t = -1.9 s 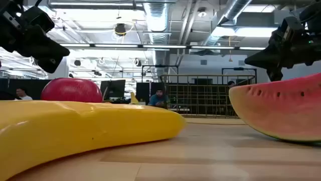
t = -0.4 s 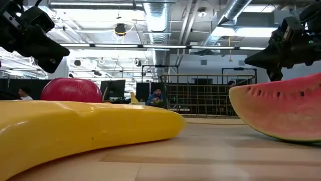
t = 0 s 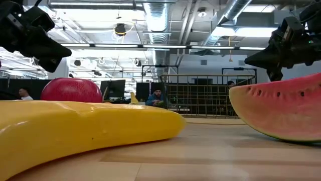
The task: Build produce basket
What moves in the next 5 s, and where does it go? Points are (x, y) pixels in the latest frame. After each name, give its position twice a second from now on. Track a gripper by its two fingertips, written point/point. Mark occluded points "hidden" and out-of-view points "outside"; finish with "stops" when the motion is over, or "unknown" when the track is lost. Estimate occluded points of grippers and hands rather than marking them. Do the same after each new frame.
robot's left gripper: (70, 54)/(70, 54) (79, 30)/(79, 30) (80, 8)/(80, 8) (80, 8)/(80, 8) (80, 9)/(80, 9) (79, 6)/(79, 6) (79, 4)/(78, 4) stops
robot's right gripper: (245, 63)/(245, 65) (245, 63)/(245, 65) (244, 38)/(243, 40) (251, 13)/(251, 15) (303, 16)/(307, 19) outside outside outside outside outside outside

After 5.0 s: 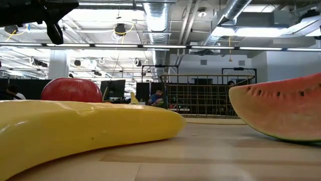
green apple: hidden hidden hidden hidden hidden (219, 41) (213, 65) (213, 82) (216, 97) (217, 105) (213, 99)
robot's left gripper: (78, 3)/(78, 3) (78, 3)/(78, 3) (78, 3)/(78, 3) (78, 3)/(78, 3) (78, 3)/(78, 3) (78, 4)/(78, 4) (79, 5)/(79, 5) (79, 5)/(79, 5) (79, 7)/(79, 7) (80, 9)/(80, 9) (81, 12)/(81, 12)
robot's right gripper: outside outside outside outside (277, 37)/(277, 37) (221, 28)/(221, 28) (214, 53)/(214, 53) (213, 76)/(213, 76) (219, 89)/(219, 89) (222, 100)/(222, 100) (216, 89)/(216, 89)

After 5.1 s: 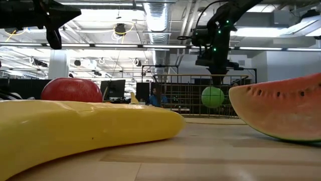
green apple: (213, 97) (216, 98) (215, 97) (217, 104) stops
robot's left gripper: (81, 12)/(81, 12) (81, 12)/(81, 12) (81, 12)/(81, 12) (81, 12)/(81, 12) (81, 12)/(81, 12) (81, 12)/(81, 12) (81, 16)/(81, 15) (81, 16)/(81, 14) (83, 27)/(84, 24) (72, 49)/(79, 48) (71, 66)/(78, 65)
robot's right gripper: (216, 87)/(216, 87) (219, 87)/(219, 87) (216, 86)/(216, 86) (219, 93)/(219, 93) (218, 93)/(219, 93) (218, 92)/(221, 91) (186, 62)/(191, 64) (158, 33)/(161, 38) outside/(167, 2) outside outside

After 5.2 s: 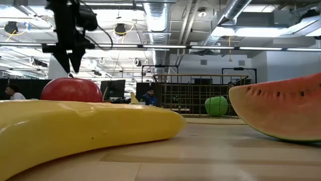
orange sprig with leaves: hidden hidden hidden hidden hidden hidden hidden (106, 88) (120, 46) (122, 35) (123, 33)
robot's left gripper: (69, 74)/(76, 74) (79, 91)/(84, 92) (76, 95)/(81, 96) (78, 97)/(83, 98) (79, 97)/(84, 98) (76, 98)/(80, 98) (82, 98)/(82, 98) (102, 76)/(102, 76) (113, 37)/(113, 37) (114, 25)/(114, 25) (114, 24)/(114, 24)
robot's right gripper: outside outside outside outside outside outside outside outside outside (149, 5)/(149, 7) (144, 16)/(146, 27)

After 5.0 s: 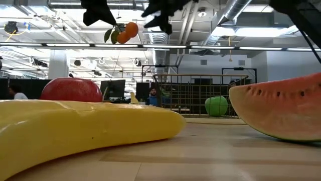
orange sprig with leaves: (123, 33) (123, 33) (123, 33) (123, 32) (123, 32) (122, 33) (139, 37) (188, 44) (190, 63) (186, 87) (191, 100)
robot's left gripper: (114, 24)/(114, 24) (114, 24)/(114, 24) (115, 23)/(115, 23) (115, 22)/(115, 22) (115, 22)/(115, 22) (115, 22)/(115, 22) (122, 20)/(124, 15) (116, 27)/(120, 21) (116, 27)/(120, 21) stops
robot's right gripper: (144, 16)/(146, 27) (136, 13)/(136, 25) (135, 15)/(136, 26) (139, 24)/(141, 34) (130, 22)/(131, 32) (129, 22)/(129, 23) (133, 31)/(133, 31) (191, 36)/(191, 36) (196, 56)/(196, 56) (188, 78)/(188, 78) (200, 95)/(200, 95)

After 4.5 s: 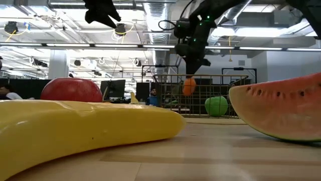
orange sprig with leaves: (186, 87) (191, 100) (193, 106) (194, 107) stops
robot's left gripper: (116, 27)/(120, 21) (114, 29)/(118, 23) (113, 30)/(117, 23) (113, 30)/(117, 24) (119, 60)/(125, 59) (124, 86)/(131, 85) (127, 90)/(135, 87) (128, 95)/(136, 93) (129, 101)/(136, 99) (133, 99)/(140, 97) (133, 100)/(136, 99)
robot's right gripper: (188, 78)/(188, 78) (200, 95)/(200, 95) (198, 95)/(198, 95) (196, 95)/(200, 95) (202, 56)/(206, 58) (214, 10)/(218, 15) outside/(225, 1) (213, 1)/(216, 7) stops

